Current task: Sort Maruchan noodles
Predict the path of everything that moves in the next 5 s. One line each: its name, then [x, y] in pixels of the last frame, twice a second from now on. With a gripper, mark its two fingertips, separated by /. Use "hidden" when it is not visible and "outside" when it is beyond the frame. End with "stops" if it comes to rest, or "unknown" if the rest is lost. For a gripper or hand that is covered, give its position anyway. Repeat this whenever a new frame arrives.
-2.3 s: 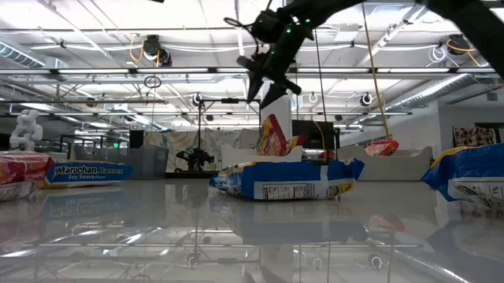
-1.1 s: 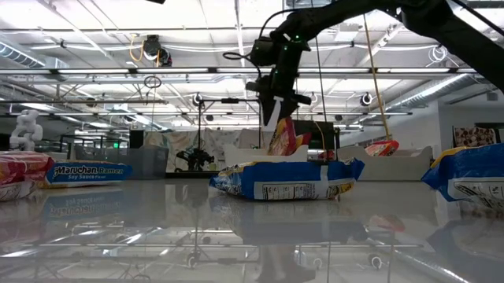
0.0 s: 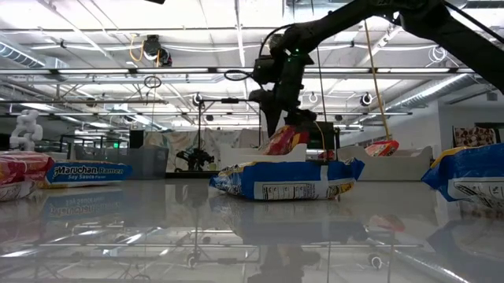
red and yellow ramen packet: [279, 145] [270, 134] [262, 123] [264, 132] [272, 149] stops
robot's left gripper: [166, 2]/outside [166, 2]/outside [166, 3]/outside [165, 4]/outside outside outside [168, 8]/outside [170, 10]/outside [169, 13]/[178, 2] [169, 14]/[178, 1] [160, 26]/[170, 14]
robot's right gripper: [274, 138]/[287, 142] [272, 136]/[281, 140] [261, 124]/[264, 126] [273, 73]/[276, 73] [273, 113]/[275, 113] [264, 109]/[265, 109] [247, 81]/[250, 82] [237, 89]/[244, 92] [224, 111]/[231, 114] [225, 117]/[226, 117] [237, 129]/[237, 129]

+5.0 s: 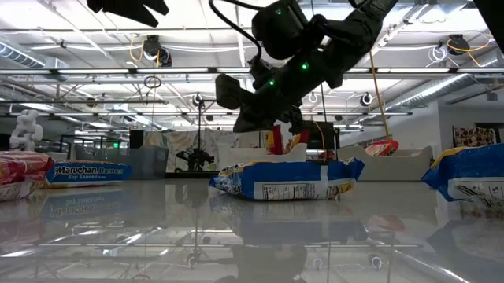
robot's left gripper: [160, 26]/[170, 14] [160, 27]/[169, 15] [160, 27]/[169, 15] [160, 27]/[169, 15] [159, 27]/[169, 16] [156, 31]/[163, 19] [136, 32]/[138, 14] [133, 32]/[124, 1] [122, 77]/[112, 59] [104, 127]/[87, 112] [86, 146]/[59, 132]
robot's right gripper: [237, 129]/[237, 129] [248, 138]/[248, 138] [251, 138]/[251, 138] [262, 143]/[262, 143] [268, 143]/[268, 143] [263, 69]/[263, 69] [320, 50]/[320, 50] outside outside [312, 6]/[312, 6] outside

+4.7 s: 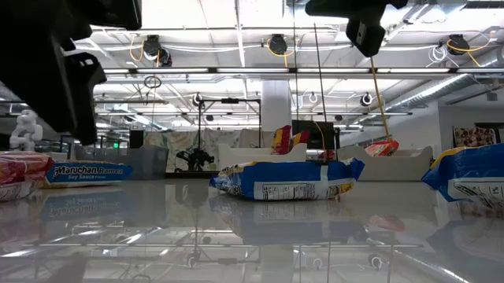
red and yellow ramen packet: [11, 175] [11, 175] [11, 175] [9, 175] [6, 174] [5, 174] [5, 175] [38, 148] [107, 83] [177, 26] [215, 20]
robot's left gripper: [96, 144]/[73, 131] [86, 154]/[58, 145] [71, 176]/[40, 180] [52, 177]/[4, 184] [28, 191]/outside [40, 191]/outside outside [41, 179]/[40, 179] [189, 22]/[189, 22] outside outside
robot's right gripper: [308, 8]/[308, 8] outside [292, 5]/[292, 5] [340, 3]/[340, 3] [329, 13]/[329, 13] [323, 20]/[323, 20] [323, 20]/[323, 20] [318, 25]/[318, 25] [308, 27]/[308, 27] [294, 14]/[294, 14] [300, 3]/[300, 3]

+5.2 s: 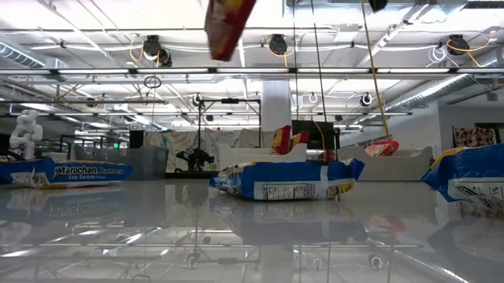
red and yellow ramen packet: [230, 17] [228, 50] [215, 51] [203, 45] [205, 41] [208, 44] [212, 59] [219, 57] [226, 54] [228, 52] [227, 50]
robot's left gripper: outside [243, 9]/[243, 9] [213, 15]/[213, 14] [204, 13]/[204, 13] [204, 8]/[204, 8] [204, 5]/[204, 4] [219, 24]/[219, 24] [223, 18]/[223, 18] [224, 16]/[224, 16] [226, 8]/[226, 8] [226, 8]/[226, 8]
robot's right gripper: outside [288, 5]/[288, 5] [270, 28]/[271, 28] [267, 29]/[274, 34] [267, 22]/[279, 30] [276, 11]/[289, 22] [283, 9]/[295, 22] [284, 15]/[297, 26] [238, 33]/[257, 38] [242, 37]/[263, 46] [245, 42]/[266, 50]

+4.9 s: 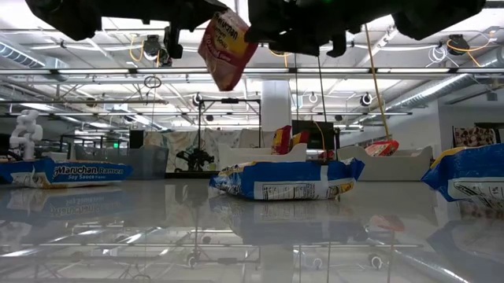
red and yellow ramen packet: [228, 50] [226, 52] [224, 55] [227, 58] [231, 67] [233, 78] [240, 86] [252, 103] [264, 138] stops
robot's left gripper: [226, 7]/[226, 7] [225, 11]/[225, 11] [227, 12]/[227, 12] [228, 16]/[231, 7] [217, 31]/[231, 6] [187, 29]/[205, 11] [172, 25]/[188, 8] [171, 28]/[188, 15] [171, 26]/[187, 13] stops
robot's right gripper: [249, 41]/[271, 49] [237, 48]/[257, 58] [238, 58]/[249, 64] [240, 61]/[247, 64] [243, 70]/[251, 72] [245, 79]/[253, 81] [249, 81]/[256, 84] [259, 89]/[267, 91] [269, 103]/[274, 104] [256, 111]/[264, 114] [243, 102]/[263, 107]

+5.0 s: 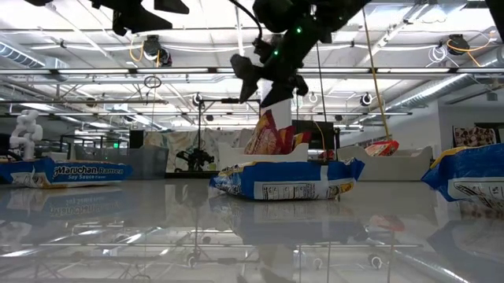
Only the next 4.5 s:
red and yellow ramen packet: [263, 139] [264, 139] [265, 144] [261, 131] [257, 119] [254, 122] [258, 143] [245, 148] [239, 149] [239, 149]
robot's left gripper: [173, 25]/[189, 11] [174, 26]/[189, 11] [173, 22]/[189, 7] [173, 22]/[189, 7] [174, 23]/[189, 7] [175, 15]/outside [175, 13]/outside [176, 15]/outside [176, 17]/outside [174, 18]/[189, 2]
robot's right gripper: [243, 102]/[263, 107] [258, 120]/[277, 124] [262, 134]/[277, 137] [256, 126]/[259, 126] [254, 95]/[257, 95] [250, 95]/[254, 95] [256, 110]/[259, 110] [249, 107]/[250, 107] [237, 106]/[248, 108] [222, 106]/[236, 111]

